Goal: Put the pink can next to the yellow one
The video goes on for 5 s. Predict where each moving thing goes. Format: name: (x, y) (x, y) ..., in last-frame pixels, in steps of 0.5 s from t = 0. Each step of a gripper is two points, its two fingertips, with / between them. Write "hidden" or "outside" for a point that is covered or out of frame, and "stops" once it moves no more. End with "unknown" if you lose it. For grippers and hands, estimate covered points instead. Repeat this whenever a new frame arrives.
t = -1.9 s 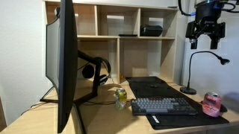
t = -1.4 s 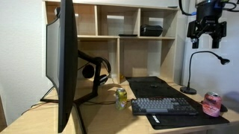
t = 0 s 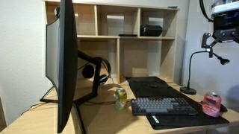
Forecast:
gripper: outside/(212, 57) (236, 62)/(208, 62) (236, 77)/(208, 75) (233, 81)/(207, 77) (229, 87)/(207, 82) (226, 89)/(205, 82) (228, 90)/(207, 83) (228, 92)/(206, 85) (222, 96)/(202, 89) (224, 98)/(204, 90) (226, 100)/(206, 92)

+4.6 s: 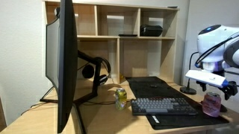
gripper: (225, 98)/(205, 91) (226, 100)/(206, 92) (226, 100)/(206, 91) (225, 100)/(206, 91) (219, 99)/(201, 90) (223, 100)/(205, 91) (223, 100)/(205, 91) (223, 100)/(205, 91) (221, 99)/(204, 90) (220, 101)/(203, 92) (219, 101)/(203, 91)

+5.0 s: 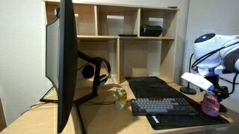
pink can: (211, 105) (211, 105) (211, 105) (208, 103) (193, 98) (174, 91) (156, 85) (148, 88) (140, 92) (131, 94) (123, 95)
gripper: (219, 101)/(203, 91) (222, 105)/(205, 96) (219, 104)/(206, 97) (218, 104)/(205, 96) (207, 91)/(195, 83) (205, 84)/(192, 77) (164, 84)/(153, 77) (155, 86)/(143, 78) (144, 93)/(130, 88) (141, 93)/(127, 89) (124, 92)/(111, 88)

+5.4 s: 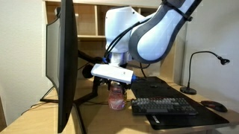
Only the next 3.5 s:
pink can: (117, 96) (115, 97) (114, 98) (110, 100) (111, 100) (110, 101) (106, 103) (106, 104)
gripper: (123, 93)/(110, 89) (119, 93)/(107, 90) (120, 94)/(109, 92) (115, 96)/(104, 95) (116, 97)/(105, 95) (115, 98)/(105, 96) (111, 101)/(100, 98) (112, 101)/(99, 98)

